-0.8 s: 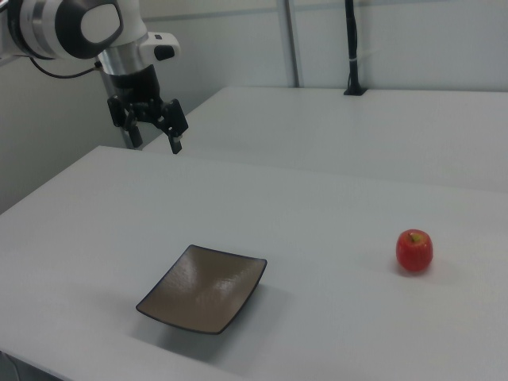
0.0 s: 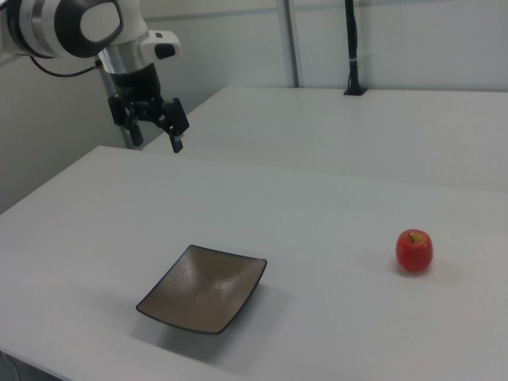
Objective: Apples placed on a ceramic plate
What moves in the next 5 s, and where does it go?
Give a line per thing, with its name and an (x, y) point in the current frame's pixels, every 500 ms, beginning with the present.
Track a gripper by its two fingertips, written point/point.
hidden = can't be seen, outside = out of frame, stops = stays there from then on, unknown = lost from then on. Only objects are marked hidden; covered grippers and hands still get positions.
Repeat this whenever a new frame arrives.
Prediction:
red apple: (414, 251) (414, 251) (414, 251) (414, 251) (414, 251) (414, 251) (414, 251) (414, 251) (414, 251) (416, 244) (418, 234)
gripper: (178, 151)/(142, 145) (179, 150)/(142, 146) (196, 154)/(159, 150) (277, 144)/(243, 138) (345, 150)/(316, 138) (407, 178)/(381, 157) (427, 221)/(402, 198) (432, 240)/(408, 216) (430, 256)/(406, 231) (427, 264)/(406, 245) (427, 260)/(408, 242)

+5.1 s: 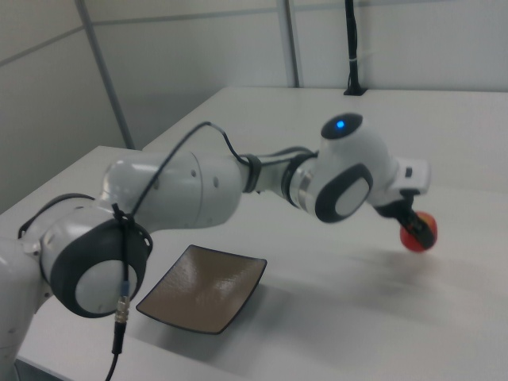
red apple: (418, 232) (343, 153) (251, 155) (215, 196) (211, 247) (209, 268) (208, 280) (201, 288) (198, 290) (200, 288) (201, 285)
gripper: (429, 247)/(409, 229) (361, 157)/(340, 144) (255, 152)/(230, 145) (219, 208)/(189, 206) (226, 253)/(197, 252) (225, 280)/(197, 278) (225, 284)/(195, 282) (223, 279)/(187, 277) (222, 257)/(183, 256) (200, 172)/(165, 167) (173, 143)/(141, 133)

